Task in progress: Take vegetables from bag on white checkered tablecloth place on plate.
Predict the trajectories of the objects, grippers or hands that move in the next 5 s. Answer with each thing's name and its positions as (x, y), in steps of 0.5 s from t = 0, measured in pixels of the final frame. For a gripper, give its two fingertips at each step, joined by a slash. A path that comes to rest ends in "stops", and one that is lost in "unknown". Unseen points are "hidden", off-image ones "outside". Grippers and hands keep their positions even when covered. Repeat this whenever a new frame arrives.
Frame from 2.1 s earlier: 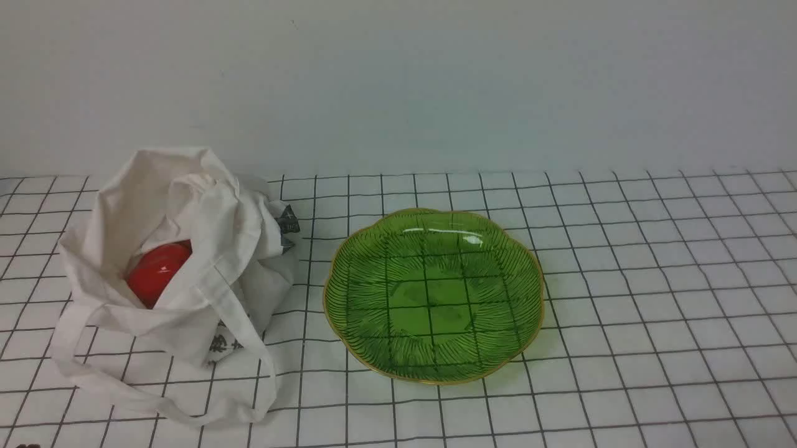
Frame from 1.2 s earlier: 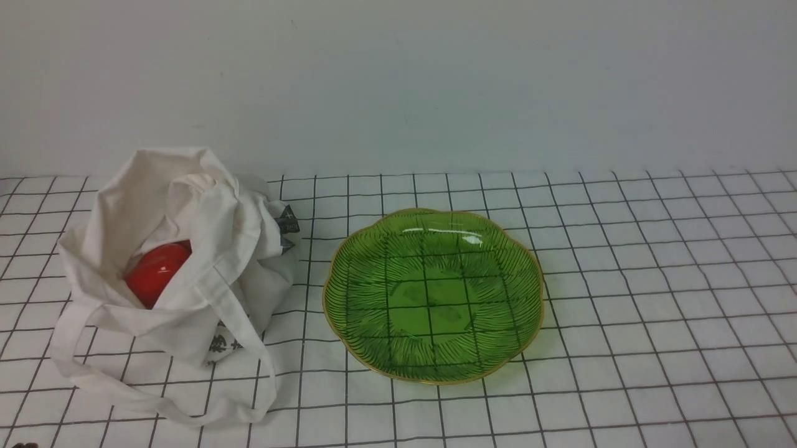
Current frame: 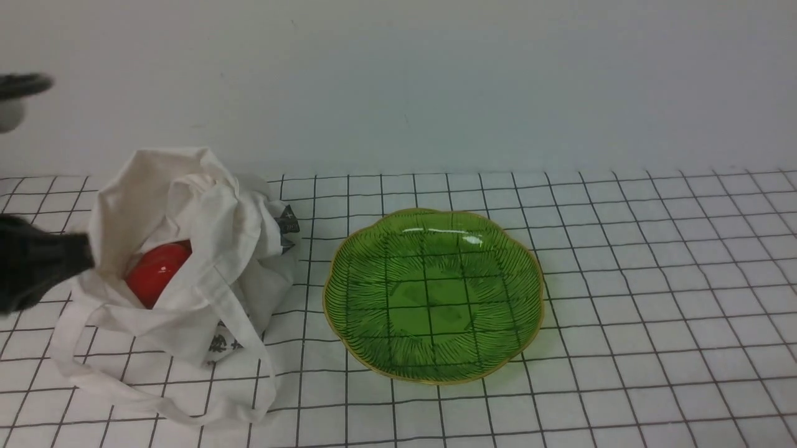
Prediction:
red bell pepper: (163, 276) (163, 276) (163, 276) (161, 274) (155, 270) (153, 279) (152, 280) (140, 278) (123, 282) (108, 320) (108, 320)
white cloth tote bag: (179, 268) (179, 268) (179, 267) (179, 264) (176, 261) (173, 271) (173, 271) (165, 270) (153, 272) (147, 291) (147, 291)
robot's left gripper: (80, 253)/(80, 253) (136, 203)/(136, 203) (149, 236)/(175, 235) (138, 259)/(199, 258) (145, 254)/(186, 253) (132, 234)/(132, 234) (124, 251)/(170, 250) (108, 260)/(172, 258) (126, 262)/(153, 262) (122, 273)/(122, 273) (104, 302)/(153, 304)

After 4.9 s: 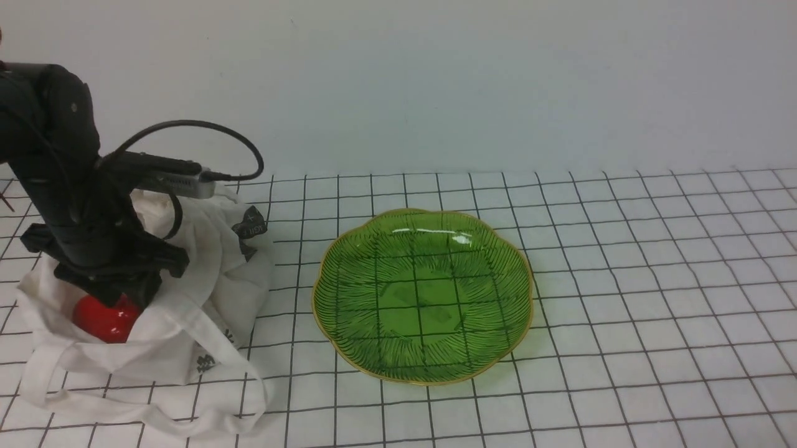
red bell pepper: (108, 320) (109, 320) (110, 318) (110, 318) (110, 319) (111, 316) (113, 316) (115, 315) (122, 215) (294, 252) (379, 288)
robot's left gripper: (119, 301)/(148, 306) (77, 310)/(141, 292) (82, 331)/(139, 305) (79, 318)/(132, 301) (74, 249)/(74, 249) (79, 287)/(130, 273) (83, 333)/(151, 309) (86, 319)/(149, 301) (81, 209)/(147, 190) (315, 216)/(371, 215) (350, 274)/(403, 275)

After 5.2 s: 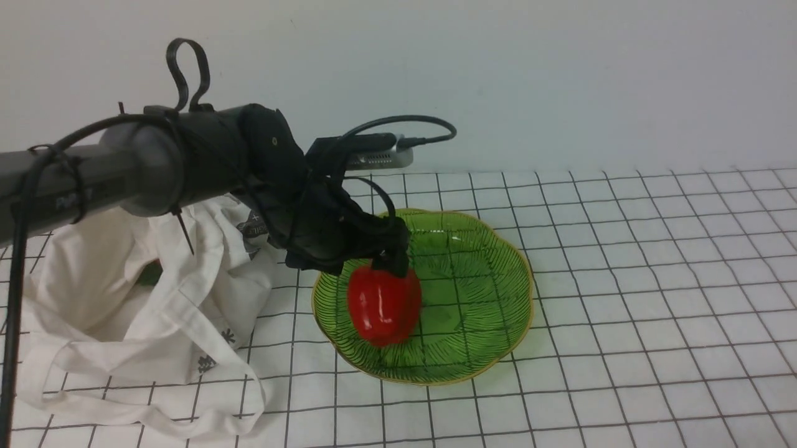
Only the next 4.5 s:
red bell pepper: (384, 302) (421, 304) (447, 297) stops
robot's left gripper: (348, 270)/(405, 272) (317, 180)/(328, 182) (70, 131)/(70, 131) (7, 301)/(7, 301) (7, 367)/(7, 367) outside stops

